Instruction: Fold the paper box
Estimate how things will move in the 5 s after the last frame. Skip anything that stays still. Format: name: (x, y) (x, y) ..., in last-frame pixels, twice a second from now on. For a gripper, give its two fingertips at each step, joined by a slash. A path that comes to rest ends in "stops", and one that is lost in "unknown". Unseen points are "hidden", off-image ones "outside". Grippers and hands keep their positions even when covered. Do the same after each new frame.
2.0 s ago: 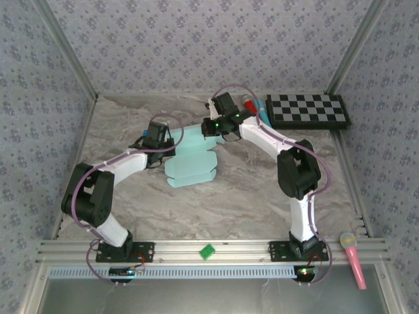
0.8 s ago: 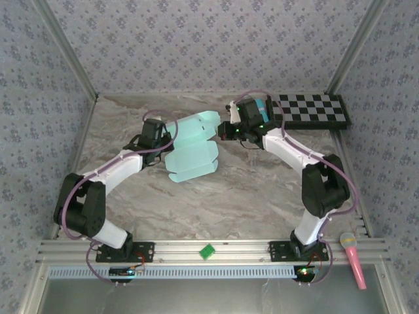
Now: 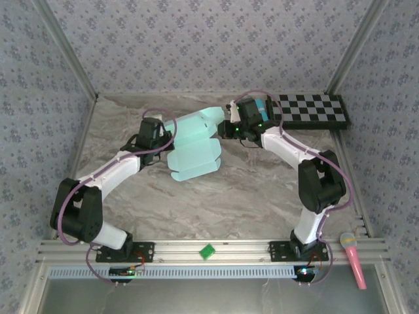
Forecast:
mint green paper box: (194, 144) (194, 144) (193, 144) (188, 146) (188, 148) (189, 150) (189, 150) (187, 151) (186, 151) (188, 150) (189, 148)
robot's right gripper: (218, 131)/(220, 131) (213, 131)/(219, 131) (208, 131)/(218, 131) (214, 132)/(224, 131) (238, 124)/(248, 123) (226, 133)/(233, 129) (216, 135)/(221, 130) (208, 137)/(213, 132) (206, 141)/(209, 137) (204, 141)/(207, 136) (204, 137)/(209, 131)

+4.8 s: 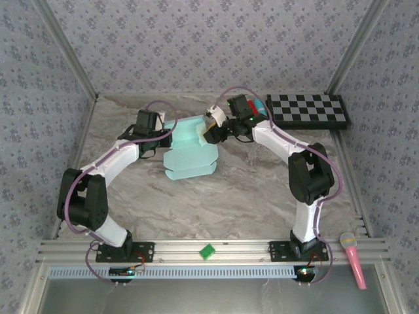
mint green paper box: (189, 148) (190, 148) (194, 146) (198, 143) (199, 141) (200, 140) (200, 140) (199, 141) (197, 142) stops
robot's right gripper: (203, 137)/(208, 131) (204, 137)/(210, 132) (206, 132)/(210, 128) (210, 126)/(213, 124) (213, 122)/(214, 121) (214, 121)/(215, 120) (212, 122)/(214, 121) (212, 124)/(217, 122) (211, 126)/(223, 121) (211, 129)/(228, 121) (212, 127)/(226, 120)

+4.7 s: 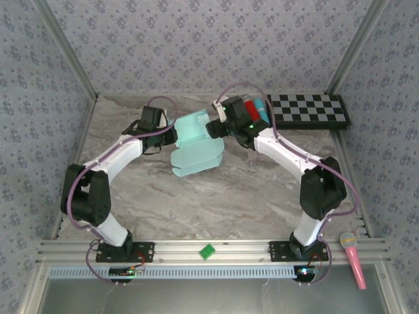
mint green paper box: (195, 143) (197, 142) (198, 141) (200, 140) (203, 140) (204, 139) (202, 141) (200, 142) (198, 144) (200, 143) (201, 149)
robot's left gripper: (173, 136)/(174, 136) (173, 135)/(174, 135) (173, 137)/(174, 136) (174, 137)/(176, 136) (176, 137)/(177, 137) (177, 136)/(178, 135) (176, 137)/(178, 137) (174, 138)/(175, 138) (175, 140)/(177, 140) (179, 145)/(180, 145) (178, 163)/(179, 162)
robot's right gripper: (212, 126)/(228, 118) (209, 129)/(222, 121) (209, 128)/(218, 122) (213, 125)/(218, 122) (216, 123)/(219, 121) (217, 121)/(219, 120) (215, 124)/(220, 121) (212, 126)/(225, 118) (205, 130)/(222, 121) (215, 123)/(233, 115) (235, 121)/(256, 117)

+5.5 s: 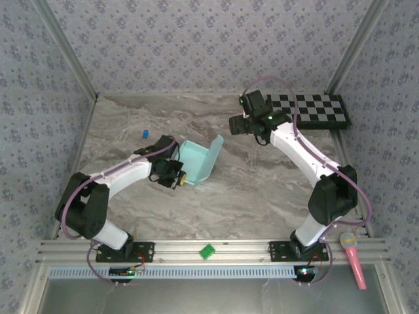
mint green paper box: (199, 161) (198, 165) (196, 164) (196, 164) (196, 164) (198, 164) (206, 160) stops
robot's left gripper: (182, 181)/(183, 180) (185, 189)/(191, 177) (177, 175)/(189, 159) (160, 155)/(169, 150) (171, 162)/(171, 162) (174, 175)/(174, 175) (185, 181)/(185, 181) (184, 175)/(187, 174) (166, 149)/(170, 148) (178, 149)/(179, 149) (183, 161)/(184, 161)
robot's right gripper: (236, 125)/(256, 122) (236, 126)/(256, 123) (238, 130)/(257, 128) (238, 151)/(254, 150) (225, 164)/(227, 164) (217, 158)/(218, 158) (209, 149)/(212, 149) (223, 140)/(228, 141) (242, 151)/(247, 152) (236, 178)/(240, 179) (230, 172)/(234, 173)

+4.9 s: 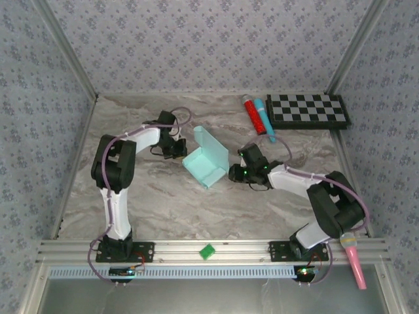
mint green paper box: (207, 160) (206, 161) (207, 160) (207, 160) (207, 159) (206, 158) (208, 157) (209, 154) (210, 154) stops
robot's left gripper: (185, 157)/(185, 157) (184, 175)/(184, 175) (174, 172)/(178, 171) (156, 153)/(172, 155) (177, 142)/(184, 145) (181, 144)/(185, 145) (181, 144)/(183, 144) (182, 142)/(182, 142) (183, 141)/(183, 141) stops
robot's right gripper: (231, 175)/(235, 175) (231, 160)/(235, 161) (242, 154)/(248, 155) (245, 155)/(253, 156) (242, 157)/(251, 157) (235, 163)/(243, 163) (229, 165)/(237, 166) (228, 166)/(236, 167) (230, 169)/(236, 169) (232, 169)/(236, 169) (235, 168)/(238, 167)

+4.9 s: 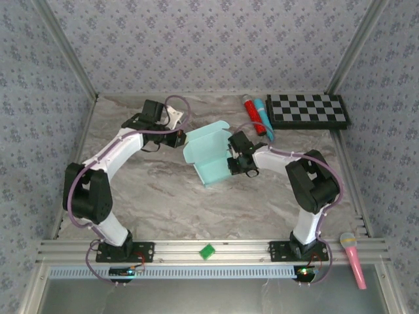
robot's right gripper: (235, 168)/(237, 168) (235, 166)/(237, 166) (235, 165)/(237, 165) (234, 165)/(238, 165) (233, 165)/(243, 164) (232, 162)/(242, 161) (233, 163)/(238, 163) (234, 163)/(238, 163) (229, 164)/(239, 163) (221, 160)/(237, 159) (221, 160)/(238, 159)

